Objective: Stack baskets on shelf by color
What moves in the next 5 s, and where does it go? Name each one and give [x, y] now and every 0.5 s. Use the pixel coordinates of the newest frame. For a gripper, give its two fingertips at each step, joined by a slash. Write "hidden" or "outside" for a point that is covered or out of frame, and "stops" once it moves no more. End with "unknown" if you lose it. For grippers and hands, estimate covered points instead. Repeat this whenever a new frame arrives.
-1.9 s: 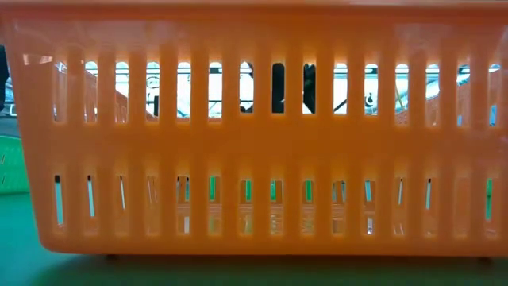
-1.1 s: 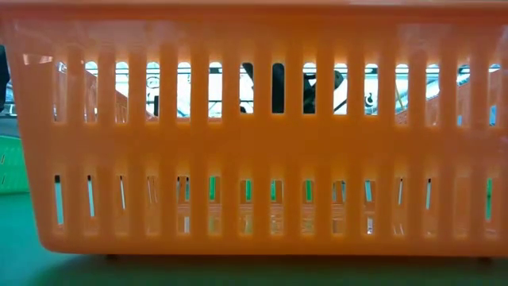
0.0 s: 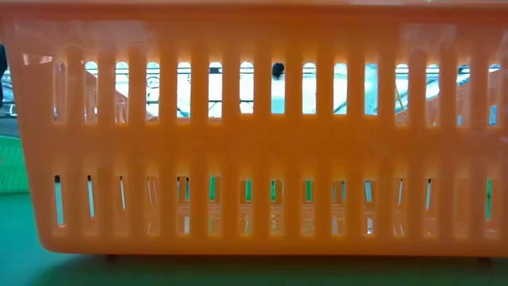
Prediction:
black robot gripper: [276, 75]/[295, 64] outside outside [194, 71]/[213, 79] [191, 85]/[203, 83] [191, 87]/[203, 86] [192, 85]/[208, 87] [194, 90]/[212, 91] [196, 95]/[214, 97] [198, 100]/[216, 102] [204, 92]/[224, 92]

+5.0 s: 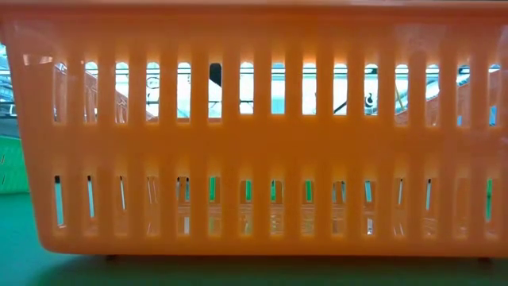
black robot gripper: [205, 91]/[225, 91] [196, 87]/[214, 89] [190, 85]/[203, 86] [190, 87]/[203, 87] [190, 91]/[202, 91] [189, 95]/[202, 94] [194, 89]/[212, 91] [194, 77]/[210, 78] [193, 64]/[207, 65] [181, 79]/[198, 79] [181, 88]/[197, 89]

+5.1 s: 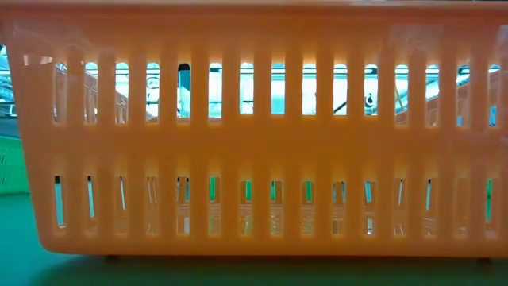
black robot gripper: [181, 89]/[197, 91] [182, 89]/[197, 92] [182, 92]/[197, 93] [191, 79]/[209, 79] [217, 81]/[238, 84] [195, 107]/[214, 106] [174, 112]/[193, 113] [161, 108]/[180, 115] [108, 110]/[131, 111] [69, 130]/[95, 130] [55, 147]/[77, 147]

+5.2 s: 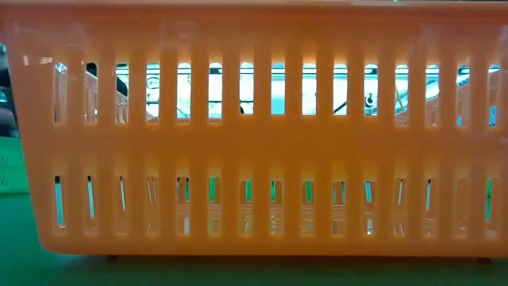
green plastic basket: [28, 165] [90, 119] [153, 73] [197, 82] [237, 109] [268, 132] [268, 137] hidden hidden hidden hidden
black robot gripper: [52, 151]/[67, 151] [102, 102]/[114, 102] [153, 53]/[161, 53] [193, 64]/[201, 64] [229, 95]/[237, 95] [259, 120]/[267, 120] [257, 126]/[267, 126] [252, 130]/[266, 130] [246, 135]/[265, 135] [242, 139]/[264, 139] [242, 139]/[264, 139]

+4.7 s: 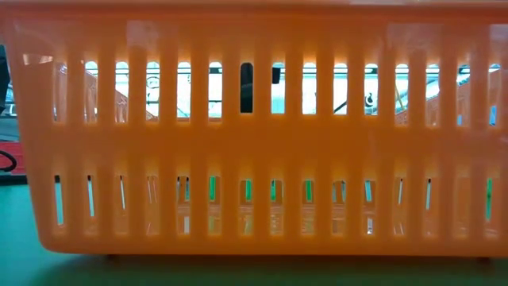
black robot gripper: [242, 139]/[264, 139] [242, 139]/[264, 139] [242, 145]/[264, 145] [242, 145]/[264, 145] [242, 145]/[264, 145] [242, 145]/[264, 145] [242, 140]/[264, 140] [247, 135]/[270, 135] [254, 131]/[278, 131] [222, 147]/[248, 147] [224, 155]/[240, 155]

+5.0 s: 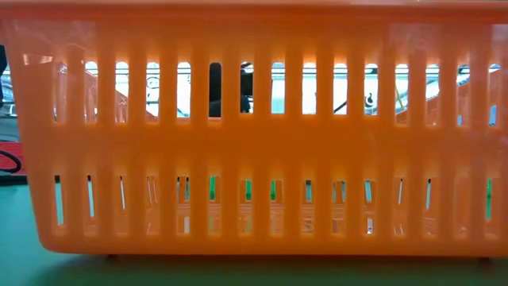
green plastic basket: [251, 172] [251, 172] [251, 172] [251, 172] [251, 166] [258, 106] [264, 72] [264, 110] [264, 130] hidden hidden
black robot gripper: [224, 155]/[240, 155] [225, 155]/[237, 155] [222, 155]/[232, 155] [219, 155]/[228, 155] [220, 147]/[228, 147] [237, 85]/[245, 85] [251, 54]/[259, 54] [251, 96]/[259, 96] [249, 120]/[258, 120] [247, 126]/[260, 126] [246, 130]/[262, 130]

